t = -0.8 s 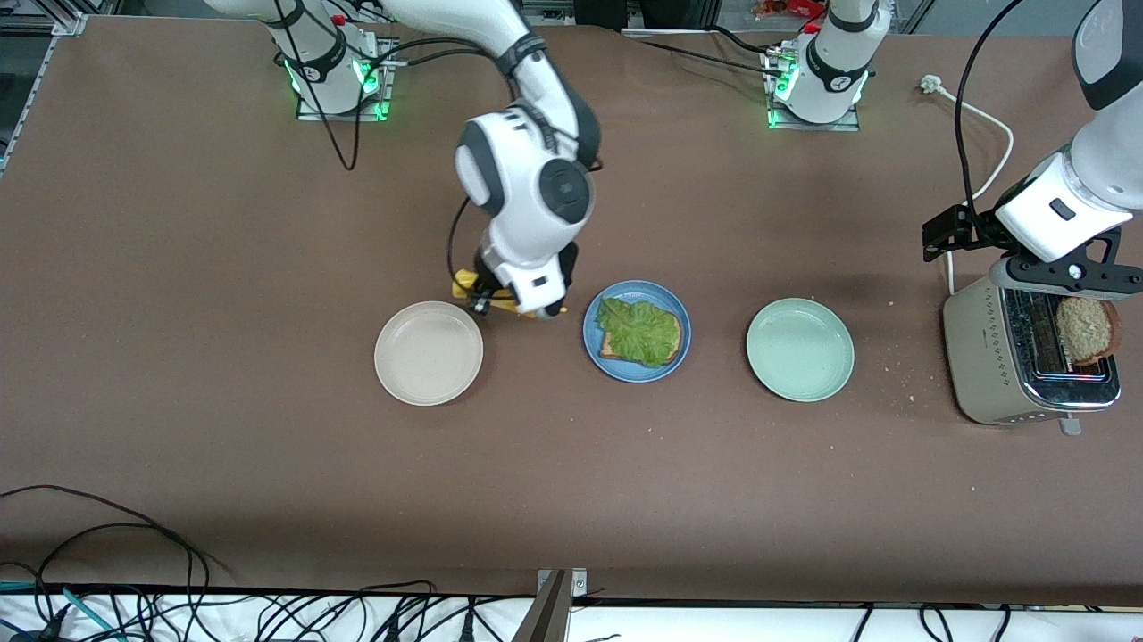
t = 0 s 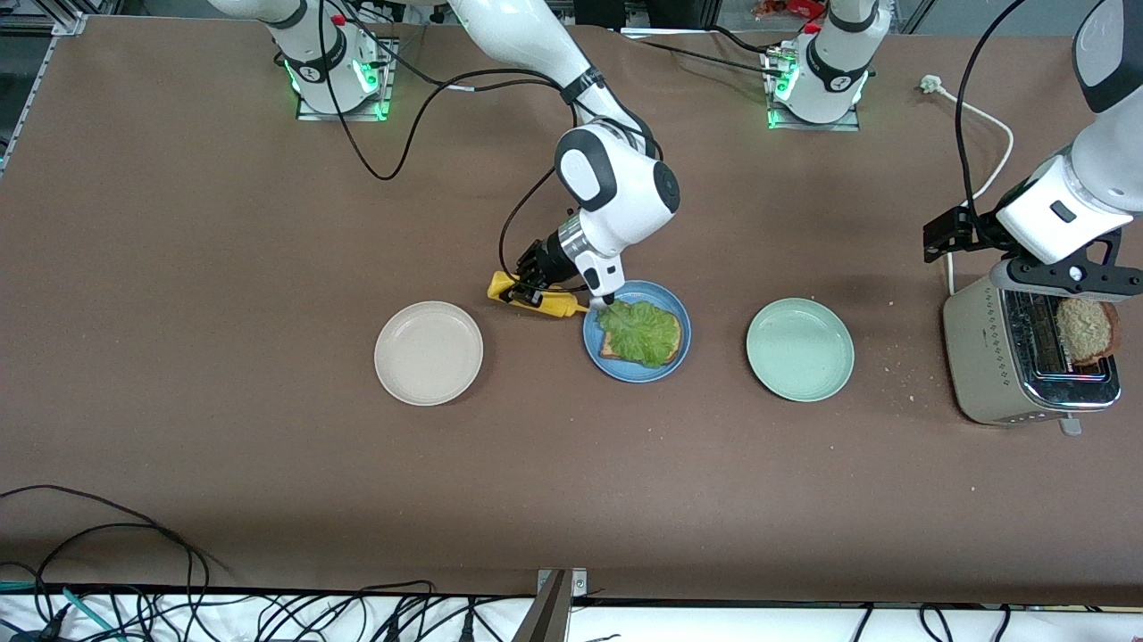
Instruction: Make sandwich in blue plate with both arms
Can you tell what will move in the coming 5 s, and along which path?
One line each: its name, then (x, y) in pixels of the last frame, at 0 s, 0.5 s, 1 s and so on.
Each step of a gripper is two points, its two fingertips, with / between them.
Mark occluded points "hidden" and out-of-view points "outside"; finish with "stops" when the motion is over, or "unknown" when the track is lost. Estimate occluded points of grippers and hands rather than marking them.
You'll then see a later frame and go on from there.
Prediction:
yellow mustard bottle: (536, 296) (532, 300) (529, 304) (498, 325) (457, 348) (378, 369) (326, 381) (325, 376) (337, 377) stops
slice of brown bread: (1086, 330) (1086, 330) (1086, 330) (1086, 330) (1086, 330) (1086, 330) (1087, 330) (1094, 326) (1062, 308) (869, 319) (676, 324)
robot's left gripper: (930, 255)/(1000, 263) (944, 256)/(1015, 263) (986, 260)/(1057, 260) (1059, 275)/(1125, 280) (1067, 302)/(1124, 307) (1073, 308)/(1125, 315) (1087, 314)/(1104, 317) (1121, 308)/(1127, 309) (1106, 282)/(1111, 284) (899, 297)/(903, 300) (688, 315)/(691, 318)
robot's right gripper: (502, 298)/(503, 291) (503, 298)/(504, 292) (497, 305)/(499, 299) (453, 330)/(456, 322) (415, 349)/(418, 340) (363, 377)/(364, 368) (332, 391)/(331, 382) (339, 384)/(338, 376) (356, 382)/(355, 374) (364, 381)/(364, 373) (351, 399)/(349, 365)

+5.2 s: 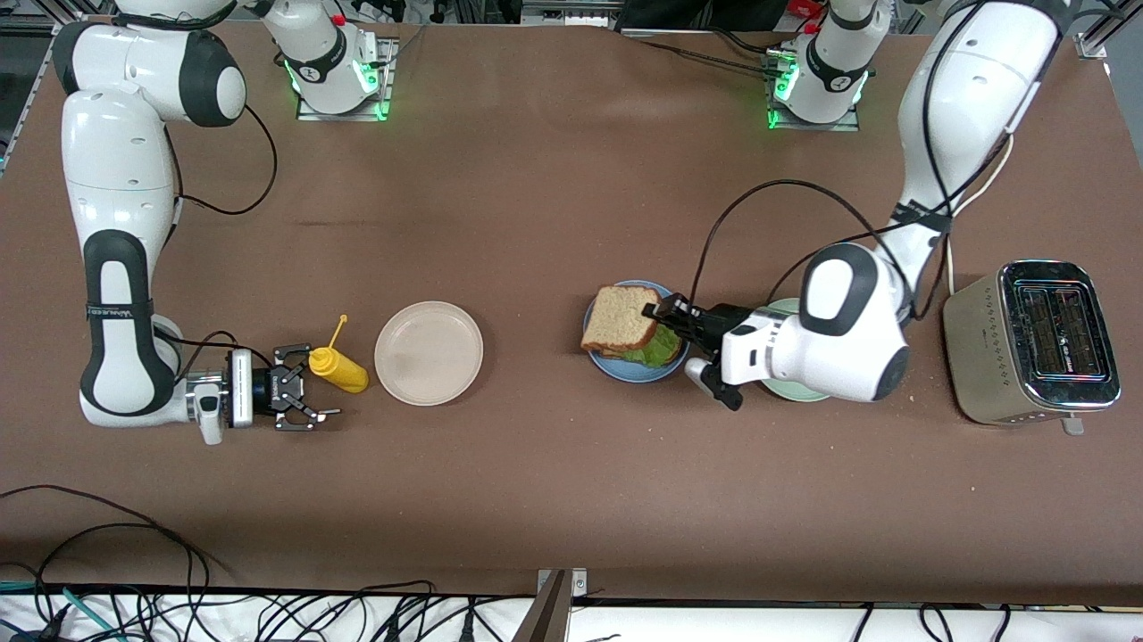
slice of brown bread: (620, 319) (624, 314) (637, 315) stops
robot's left gripper: (648, 309)/(650, 311) (656, 301)/(659, 303) (672, 324)/(696, 342) (750, 359)/(789, 388) (842, 345)/(898, 374) (908, 285)/(982, 306) (949, 227)/(1024, 241) (958, 217)/(1036, 230) stops
robot's right gripper: (340, 407)/(338, 360) (303, 406)/(301, 358) (227, 404)/(232, 352) (171, 379)/(201, 330) (149, 335)/(205, 304) (196, 301)/(258, 285) (137, 252)/(203, 244) (104, 229)/(171, 224) (105, 228)/(178, 225) (101, 224)/(174, 221) (94, 223)/(169, 221)

